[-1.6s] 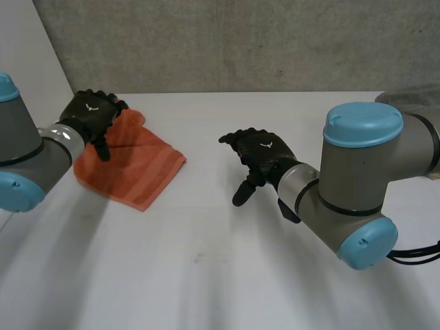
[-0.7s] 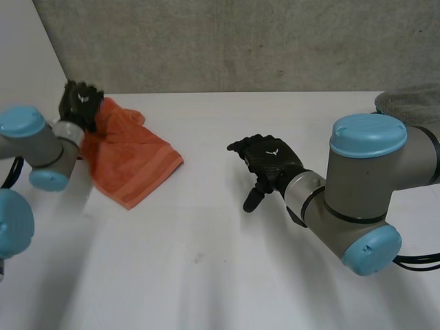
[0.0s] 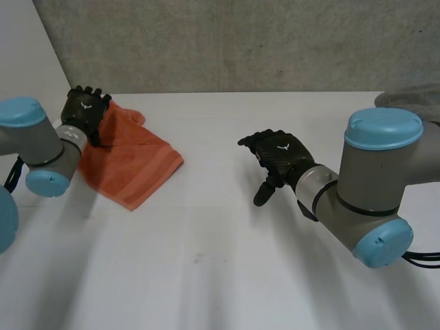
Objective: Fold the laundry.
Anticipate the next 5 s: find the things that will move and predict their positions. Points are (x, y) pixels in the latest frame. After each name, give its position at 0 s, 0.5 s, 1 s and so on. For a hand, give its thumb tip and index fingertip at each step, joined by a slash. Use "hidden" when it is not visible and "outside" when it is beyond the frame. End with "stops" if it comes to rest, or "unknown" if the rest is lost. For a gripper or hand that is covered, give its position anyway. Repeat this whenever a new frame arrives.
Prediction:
orange towel: (126, 155) (169, 168) (212, 182) (244, 193) (236, 195) (237, 191) (215, 108) (217, 183) (219, 207) (220, 205) (179, 3)
left robot hand: (96, 144)/(108, 99) (148, 151)/(160, 111) (199, 159)/(213, 123) (230, 167)/(246, 132) (179, 180)/(201, 133) (194, 164)/(211, 135) (160, 134)/(170, 109) (146, 196)/(159, 144) (120, 248)/(137, 195) (148, 215)/(155, 195) (67, 39)/(63, 14)
right robot hand: (258, 202)/(240, 143) (279, 181)/(265, 120) (300, 159)/(291, 97) (312, 157)/(304, 94) (286, 231)/(270, 166) (276, 209)/(258, 170) (275, 130)/(248, 91) (299, 191)/(267, 137) (344, 226)/(311, 173) (305, 214)/(294, 183) (335, 25)/(328, 6)

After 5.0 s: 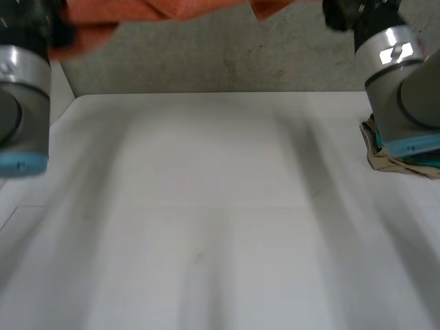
orange towel: (179, 3) (199, 99) (219, 194) (231, 233) (234, 231) (237, 229) (224, 207) (206, 197) (223, 207) (219, 202) (219, 202)
left robot hand: (67, 39)/(63, 14) (77, 110)/(82, 73) (87, 181)/(100, 132) (103, 221)/(118, 177) (104, 234)/(116, 197) (105, 247)/(114, 217) (91, 146)/(94, 126) (91, 127)/(93, 109) (104, 185)/(109, 167) (113, 191)/(122, 138) (143, 207)/(153, 171)
right robot hand: (335, 25)/(328, 6) (359, 115)/(333, 85) (382, 205)/(339, 164) (373, 217)/(336, 169) (366, 232)/(335, 185) (359, 246)/(333, 201) (328, 247)/(300, 196) (309, 261)/(291, 230) (349, 137)/(337, 125) (320, 131)/(309, 72) (318, 247)/(294, 190)

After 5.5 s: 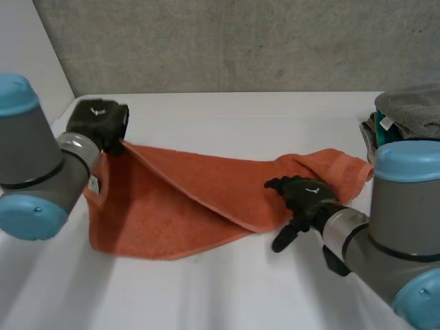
orange towel: (210, 197) (191, 193) (217, 89) (219, 99) (228, 162) (231, 171) (219, 168) (204, 43) (210, 159) (212, 173) (221, 200)
left robot hand: (118, 151)/(122, 136) (109, 149)/(111, 135) (74, 16)/(76, 3) (92, 109)/(97, 91) (105, 175)/(110, 160) (86, 182)/(92, 168) (71, 149)/(81, 131) (47, 61)/(48, 39) (82, 198)/(88, 179) (67, 213)/(79, 191) (69, 203)/(93, 178)
right robot hand: (276, 248)/(267, 185) (285, 186)/(280, 167) (335, 26)/(329, 4) (323, 108)/(304, 77) (344, 193)/(338, 164) (401, 172)/(383, 155) (383, 145)/(360, 123) (377, 52)/(372, 32) (349, 180)/(336, 159) (370, 195)/(353, 175) (377, 196)/(355, 172)

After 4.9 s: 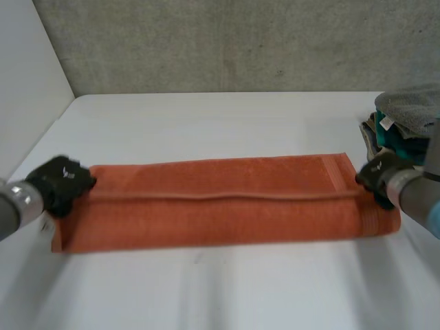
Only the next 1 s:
orange towel: (222, 203) (217, 187) (213, 185)
left robot hand: (64, 211)/(89, 187) (89, 172)/(109, 142) (80, 168)/(97, 119)
right robot hand: (386, 205)/(360, 181) (344, 162)/(335, 136) (355, 159)/(342, 111)

